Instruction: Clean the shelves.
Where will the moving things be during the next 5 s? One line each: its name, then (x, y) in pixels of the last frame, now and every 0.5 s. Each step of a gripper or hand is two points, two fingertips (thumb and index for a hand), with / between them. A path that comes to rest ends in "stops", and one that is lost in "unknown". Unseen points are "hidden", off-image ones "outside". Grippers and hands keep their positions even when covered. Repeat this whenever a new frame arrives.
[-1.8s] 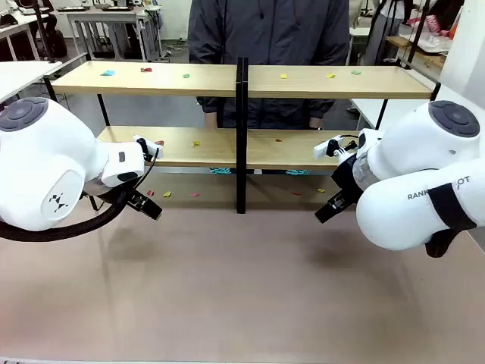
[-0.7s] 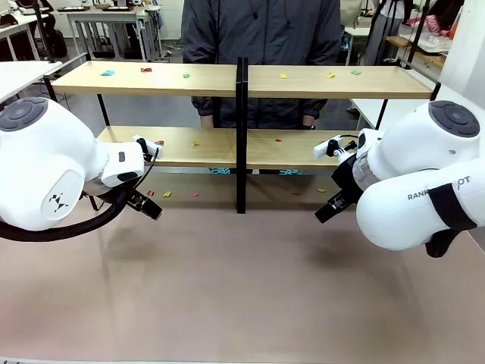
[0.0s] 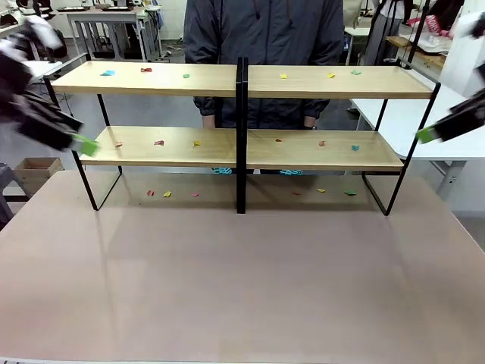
turquoise microfiber duster: (223, 168) (224, 168) (224, 168) (247, 126) (271, 84) (274, 30) (246, 4) (226, 1) (211, 0) (189, 1) (167, 2)
hand on the left: (217, 146)/(213, 155) (217, 146)/(214, 155) (217, 146)/(214, 155) (229, 112)/(229, 121) (240, 78)/(244, 86) (244, 34)/(256, 46) (237, 5)/(250, 13) (220, 0)/(232, 2) (206, 2)/(221, 1) (196, 5)/(216, 3) (186, 8)/(210, 4)
robot's left gripper: (78, 151)/(68, 128) outside outside outside outside outside outside outside outside outside outside
robot's right gripper: (454, 113)/(423, 132) outside/(463, 120) outside outside outside outside/(483, 43) outside outside outside outside outside

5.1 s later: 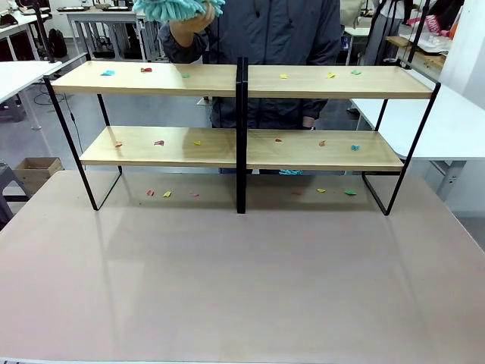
turquoise microfiber duster: (163, 2) (161, 3) (159, 4) (158, 4) (159, 4) (160, 5) (160, 5) (156, 4) (148, 0) (84, 0) (20, 1)
turquoise microfiber duster: (290, 171) (290, 171) (290, 171) (290, 171) (290, 171) (290, 171) (290, 171) (291, 171) (293, 171) (298, 171) (304, 172)
hand on the left: (184, 9)/(209, 5) (184, 9)/(209, 4) (184, 10)/(208, 3) (183, 10)/(208, 2) (185, 10)/(209, 2) (186, 10)/(210, 2) (186, 10)/(210, 3) (186, 10)/(211, 3) (188, 9)/(215, 2) (203, 80)/(217, 79) (219, 151)/(218, 157)
hand on the right: (299, 147)/(303, 156) (299, 147)/(303, 156) (299, 147)/(303, 156) (299, 147)/(303, 156) (299, 147)/(303, 156) (299, 147)/(303, 156) (299, 147)/(303, 156) (300, 148)/(304, 157) (303, 149)/(307, 158) (307, 157)/(311, 165) (311, 165)/(316, 172)
robot's left gripper: outside outside outside/(34, 18) outside/(57, 23) outside/(118, 21) outside/(134, 18) outside/(142, 3) outside/(145, 1) outside outside outside

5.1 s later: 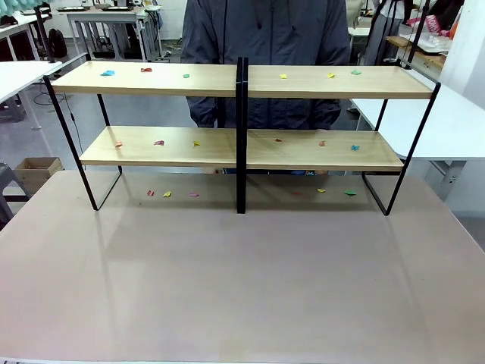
turquoise microfiber duster: (8, 1) (8, 1) (15, 2) (37, 2) (49, 1) (49, 4) (49, 7) (46, 11) (48, 16) (88, 13) (140, 41)
turquoise microfiber duster: (305, 172) hidden (306, 172) hidden (276, 135) (268, 89) (261, 43) (263, 44) (290, 49) (337, 49) (371, 52)
hand on the left: (222, 165)/(218, 173) (224, 166)/(219, 173) (227, 163)/(226, 172) (248, 132)/(244, 141) (259, 112)/(255, 120) (257, 65)/(254, 74) (256, 18)/(253, 27) (266, 15)/(268, 22) (292, 17)/(289, 27) (326, 21)/(324, 32) (353, 25)/(349, 36)
hand on the right: (312, 167)/(317, 174) (315, 168)/(320, 174) (313, 163)/(318, 173) (304, 148)/(306, 158) (311, 144)/(314, 154) (311, 146)/(314, 155) (311, 147)/(314, 157) (313, 148)/(316, 158) (318, 148)/(321, 158) (325, 147)/(328, 157) (330, 147)/(333, 157)
robot's left gripper: outside outside outside outside outside (105, 23)/(103, 30) (4, 0)/(3, 9) outside (1, 13)/(0, 22) (49, 13)/(47, 21) (126, 52)/(123, 57)

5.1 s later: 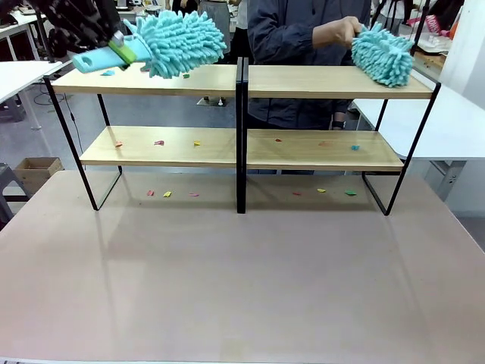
turquoise microfiber duster: (151, 49) (148, 70) (132, 71) (71, 66) (49, 52) (45, 38) (53, 23) (4, 2) (0, 10) (2, 14) (15, 26)
turquoise microfiber duster: (377, 52) (391, 52) (381, 52) (360, 20) (330, 77) (256, 161) (235, 168) hidden hidden (237, 168) (245, 149)
blue paper scrap: (108, 73) hidden hidden hidden (96, 179) stops
red paper scrap: hidden hidden hidden hidden (102, 166) (123, 184) stops
green paper scrap: (186, 76) hidden hidden hidden hidden (87, 67) stops
hand on the left: (358, 26)/(354, 37) (368, 27)/(362, 39) (354, 28)/(350, 37) (328, 20)/(329, 30) (273, 73)/(276, 82) (247, 125)/(243, 134) (236, 146)/(230, 154) (231, 164)/(228, 172) (230, 164)/(227, 172) (237, 154)/(232, 165) (244, 128)/(239, 137)
hand on the right: (330, 147)/(333, 157) (331, 147)/(334, 157) (330, 147)/(333, 157) (329, 148)/(332, 158) (332, 149)/(335, 158) (329, 150)/(332, 160) (321, 161)/(323, 172) (322, 166)/(327, 174) (323, 165)/(326, 173) (321, 157)/(322, 168) (318, 145)/(321, 155)
robot's left gripper: (131, 61)/(127, 65) (131, 92)/(126, 94) (111, 93)/(107, 96) (53, 89)/(47, 90) (20, 64)/(12, 63) (20, 53)/(12, 51) (18, 35)/(12, 36) outside outside outside outside

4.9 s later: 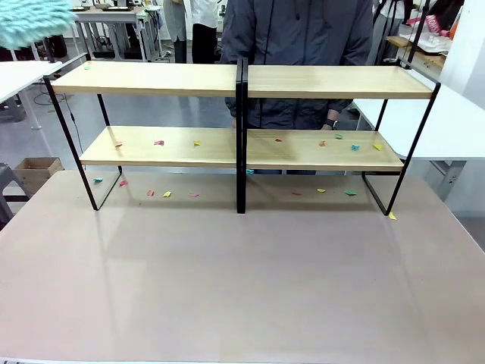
turquoise microfiber duster: (11, 23) (30, 39) (49, 55) (49, 63) (30, 42) (28, 20) (29, 22) (19, 28) (6, 24) (4, 15) (4, 17)
turquoise microfiber duster: (247, 155) (237, 123) (228, 91) (221, 79) (212, 102) (186, 113) (148, 114) (120, 117) (114, 110) (165, 115) (244, 156)
green paper scrap: (87, 67) hidden hidden hidden hidden (98, 172) stops
orange paper scrap: (118, 145) (118, 145) (118, 145) (118, 145) (118, 145) (118, 145) (118, 145) hidden (71, 191) stops
pink paper scrap: (159, 143) (159, 143) (159, 143) (159, 143) (159, 143) (159, 143) hidden hidden (105, 196) stops
yellow paper scrap: (196, 143) (196, 143) (196, 143) (196, 143) (195, 143) (192, 143) hidden hidden (115, 185) stops
hand on the left: (246, 135)/(241, 144) (237, 99)/(230, 106) (227, 64)/(219, 69) (220, 50)/(210, 54) (212, 67)/(203, 72) (196, 72)/(187, 77) (176, 72)/(165, 77) (164, 77)/(154, 87) (166, 85)/(157, 98) (196, 99)/(187, 109) (236, 129)/(230, 136)
hand on the right: (318, 146)/(320, 155) (322, 144)/(324, 154) (326, 143)/(329, 153) (329, 142)/(331, 152) (328, 142)/(330, 152) (329, 144)/(332, 154) (331, 145)/(333, 155) (332, 146)/(334, 156) (332, 146)/(334, 156) (330, 147)/(332, 157) (326, 149)/(328, 159)
robot's left gripper: outside (50, 42)/(44, 44) (56, 82)/(49, 81) (2, 85)/outside outside outside outside outside outside outside outside

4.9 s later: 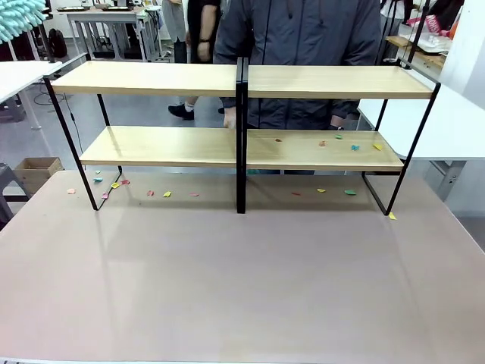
turquoise microfiber duster: (4, 17) (4, 17) (27, 59) (43, 126) (96, 198) (188, 259) (218, 258) (257, 266) (285, 257) (326, 289) (338, 317)
turquoise microfiber duster: (246, 153) (233, 165) hidden hidden hidden (230, 155) (214, 118) (213, 125) hidden hidden hidden
hand on the left: (237, 125)/(231, 133) (233, 143)/(227, 151) (231, 161)/(229, 171) (230, 160)/(227, 171) (232, 153)/(229, 163) (236, 131)/(230, 139) (217, 89)/(210, 96) (216, 100)/(208, 104) outside outside outside
hand on the right: (327, 149)/(330, 158) (318, 152)/(321, 162) (318, 163)/(321, 173) (320, 163)/(323, 173) (322, 158)/(324, 168) (322, 148)/(325, 158) (323, 146)/(325, 156) (325, 144)/(327, 154) (327, 144)/(329, 154) (329, 145)/(331, 155) (332, 145)/(334, 155)
robot's left gripper: outside outside outside outside outside (181, 291)/(175, 289) (203, 291)/(197, 289) (241, 305)/(234, 303) (289, 295)/(281, 294) (305, 320)/(298, 317) (304, 356)/(300, 349)

